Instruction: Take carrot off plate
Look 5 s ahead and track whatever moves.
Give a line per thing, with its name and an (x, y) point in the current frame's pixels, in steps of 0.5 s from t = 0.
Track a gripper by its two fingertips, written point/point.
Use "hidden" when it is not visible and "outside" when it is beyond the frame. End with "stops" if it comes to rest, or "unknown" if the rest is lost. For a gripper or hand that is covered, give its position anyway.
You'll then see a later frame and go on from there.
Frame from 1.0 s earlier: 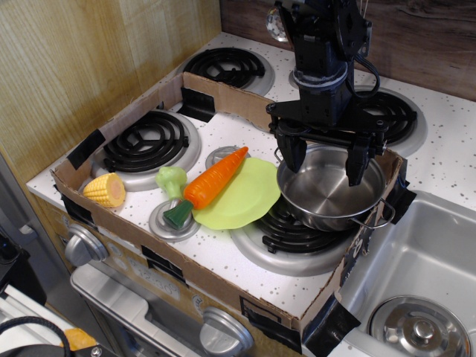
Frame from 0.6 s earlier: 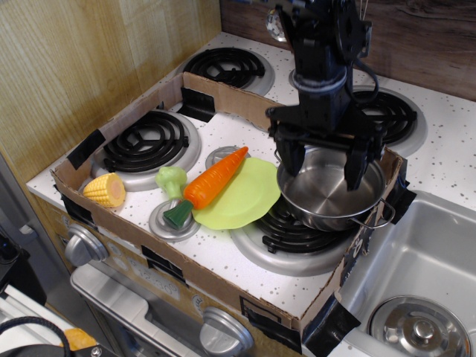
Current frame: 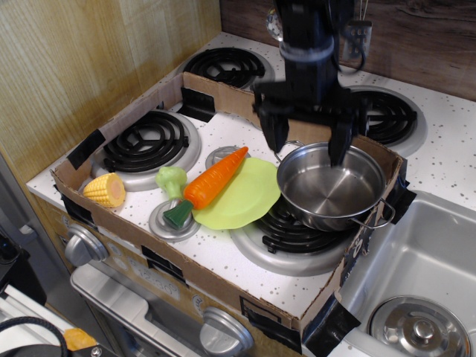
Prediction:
orange toy carrot with green top: (207, 185) (207, 185) (207, 185) (207, 185) (207, 185) (207, 187) (207, 190) (222, 175) (217, 127) (170, 111) (144, 123)
black robot gripper: (277, 152)/(335, 165) (242, 164)/(299, 178) (208, 167)/(257, 184) (192, 174)/(238, 193) (182, 187)/(225, 203) (186, 188)/(223, 202) (190, 190)/(222, 202) (206, 175)/(237, 185) (203, 129)/(234, 138) (158, 110)/(183, 121) (131, 122)/(155, 135)

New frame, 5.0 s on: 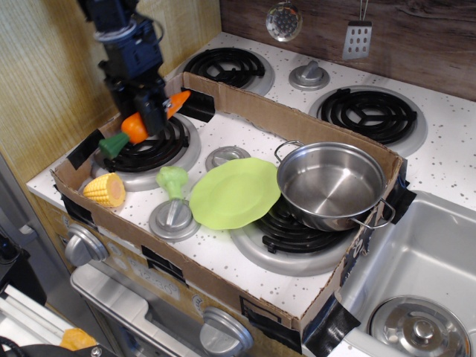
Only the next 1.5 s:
orange toy carrot with green top: (144, 123) (146, 136) (150, 141) (152, 142)
black robot gripper: (131, 122)/(155, 135) (133, 135)/(160, 149) (137, 139)/(169, 155) (141, 110)/(174, 132)

